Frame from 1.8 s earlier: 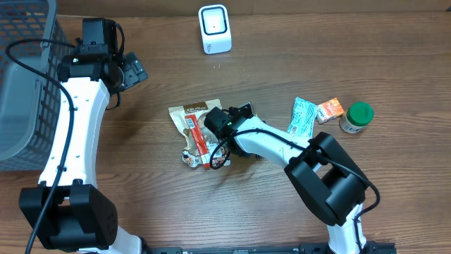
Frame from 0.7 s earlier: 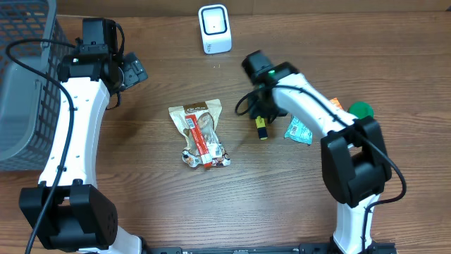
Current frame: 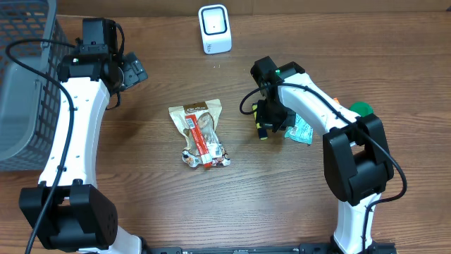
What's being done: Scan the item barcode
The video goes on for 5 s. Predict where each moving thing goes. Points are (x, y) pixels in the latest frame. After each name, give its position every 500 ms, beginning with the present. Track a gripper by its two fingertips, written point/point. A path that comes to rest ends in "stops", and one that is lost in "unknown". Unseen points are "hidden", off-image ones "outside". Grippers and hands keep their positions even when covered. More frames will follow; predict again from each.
yellow highlighter with dark cap: (260, 121) (259, 122) hidden (252, 117) (252, 117) (250, 120) (249, 122) (249, 122) (249, 122) (247, 118) (243, 111)
robot's right gripper: (274, 128)/(278, 128) (273, 140)/(274, 140) (238, 128)/(242, 129) (238, 104)/(245, 105) (266, 97)/(272, 98) (268, 115)/(274, 116) (272, 138)/(280, 139) (277, 146)/(282, 147) (257, 150)/(261, 150) (261, 126)/(266, 126) (258, 106)/(265, 107)

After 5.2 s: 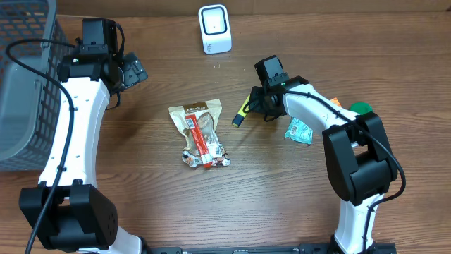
yellow highlighter with dark cap: (242, 110) (242, 110) (242, 109) (242, 109) (242, 109) (242, 109) (243, 111) (243, 112) (244, 113) (246, 104) (246, 58)
robot's right gripper: (257, 104)/(264, 105) (254, 103)/(262, 104) (250, 102)/(260, 103) (243, 115)/(252, 117) (243, 118)/(250, 120) (241, 119)/(246, 120) (240, 120)/(245, 121) (240, 124)/(246, 126) (242, 123)/(247, 125) (248, 126)/(249, 126) (249, 75)/(251, 75)

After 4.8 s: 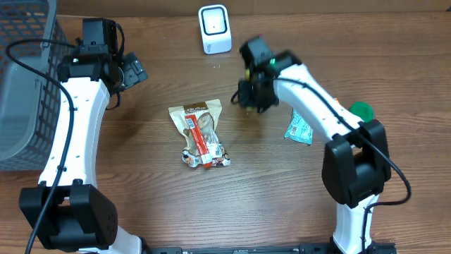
yellow highlighter with dark cap: (248, 90) (244, 10) (232, 6) (228, 13) (214, 14) hidden hidden hidden hidden (302, 97) hidden
robot's right gripper: (250, 101)/(252, 101) (249, 37)/(251, 37) (245, 22)/(246, 21) (252, 32)/(254, 30) (237, 23)/(238, 22) (236, 28)/(236, 27) (239, 35)/(240, 34) (243, 35)/(243, 34) (254, 36)/(255, 34) (308, 96)/(311, 96) (307, 131)/(318, 132)

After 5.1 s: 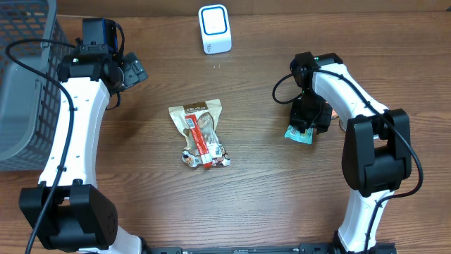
robot's right gripper: (303, 130)/(321, 132) (300, 130)/(323, 132) (264, 131)/(279, 130) (212, 155)/(224, 150) (199, 159)/(212, 152) (204, 153)/(215, 149) (204, 154)/(215, 149) (207, 156)/(216, 152) (207, 157)/(216, 153) (209, 160)/(220, 155) (212, 159)/(217, 156)

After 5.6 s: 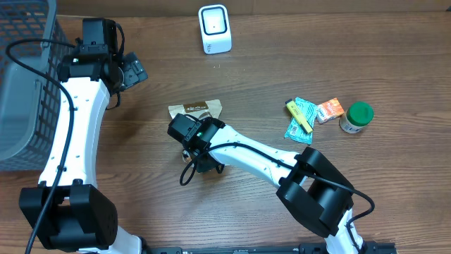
red stick packet: hidden hidden hidden hidden (208, 14) (213, 25) (216, 32) (217, 34) (218, 24) (253, 43) (292, 84)
robot's right gripper: (214, 159)/(216, 157) (215, 152)/(216, 152) (225, 134)/(225, 134) (222, 59)/(223, 59) (201, 31)/(201, 31) (208, 41)/(209, 41) (212, 53)/(212, 53) (213, 53)/(213, 54) (212, 40)/(212, 40) (248, 58)/(249, 58) (305, 107)/(306, 107)

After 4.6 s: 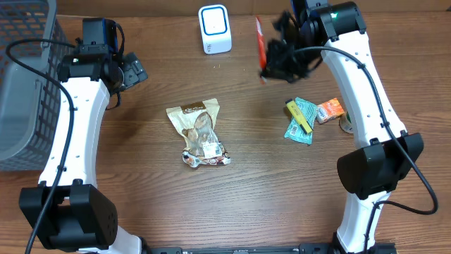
red stick packet: (261, 49) (300, 92) (303, 108) (303, 114) stops
robot's right gripper: (264, 74)/(264, 74) (311, 112)/(312, 112) (316, 125)/(319, 125) (311, 125)/(325, 123) (294, 124)/(309, 124) (279, 123)/(295, 122) (250, 120)/(265, 118) (217, 127)/(233, 122) (207, 126)/(223, 121) (206, 129)/(223, 123) (207, 130)/(223, 125)

